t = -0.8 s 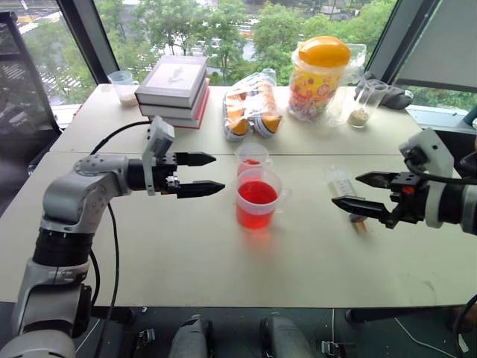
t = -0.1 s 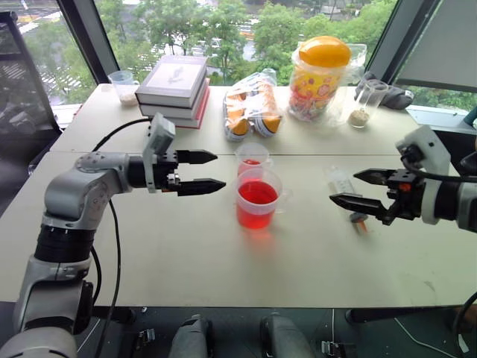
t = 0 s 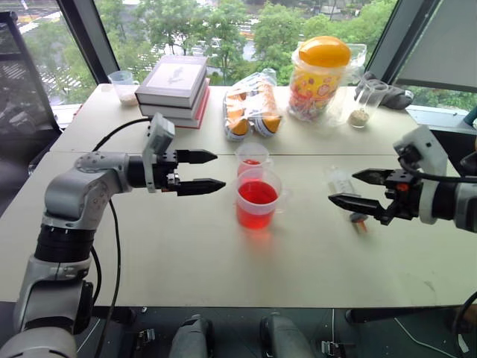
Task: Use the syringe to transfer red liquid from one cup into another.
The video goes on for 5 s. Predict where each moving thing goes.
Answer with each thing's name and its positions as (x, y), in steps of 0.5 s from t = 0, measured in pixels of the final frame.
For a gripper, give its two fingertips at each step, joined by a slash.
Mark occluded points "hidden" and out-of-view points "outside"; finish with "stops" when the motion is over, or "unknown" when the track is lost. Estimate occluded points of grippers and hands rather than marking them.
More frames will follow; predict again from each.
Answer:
clear plastic syringe: (348, 196) (348, 196) (349, 195) (350, 194) (315, 118) (278, 124) (263, 162) (261, 170) (264, 168) (265, 165) (265, 162)
left gripper: (218, 157)/(227, 183) (218, 154)/(227, 181) (217, 153)/(227, 181) (216, 153)/(228, 181) (221, 146)/(232, 174) (228, 130)/(238, 158) (241, 112)/(251, 139) (259, 111)/(267, 137) (271, 126)/(273, 134) (272, 123)/(273, 127) (274, 117)/(274, 121)
right gripper: (328, 197)/(352, 175) (333, 185)/(344, 176) (334, 183)/(341, 179) (331, 189)/(339, 183) (297, 111)/(316, 105) (262, 116)/(287, 110) (247, 156)/(270, 149) (245, 164)/(268, 158) (249, 164)/(271, 156) (250, 160)/(273, 153) (252, 161)/(274, 154)

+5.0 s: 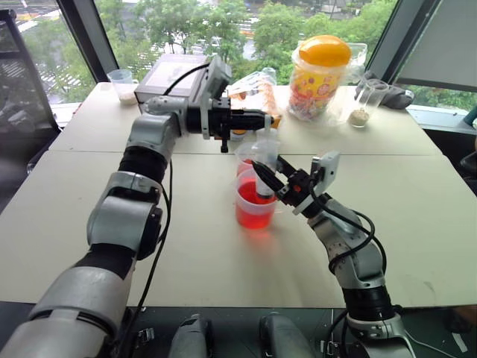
clear plastic syringe: (265, 162) (265, 160) (258, 155) (268, 73) (259, 103) (254, 118) (251, 122) (249, 123) (247, 122) (248, 121) (283, 127)
left gripper: (274, 117)/(274, 121) (272, 114)/(273, 118) (229, 112)/(238, 138) (204, 122)/(217, 145) (221, 89)/(236, 114) (243, 78)/(259, 101) (254, 83)/(262, 93) (255, 86)/(257, 89) (253, 89)/(254, 92) (245, 87)/(252, 97) (232, 109)/(243, 125)
right gripper: (252, 161)/(274, 154) (251, 162)/(273, 154) (243, 156)/(265, 148) (250, 76)/(276, 69) (244, 102)/(266, 96) (241, 115)/(261, 109) (239, 118)/(258, 112) (236, 119)/(255, 111) (234, 116)/(254, 108) (235, 112)/(255, 105) (270, 118)/(287, 112)

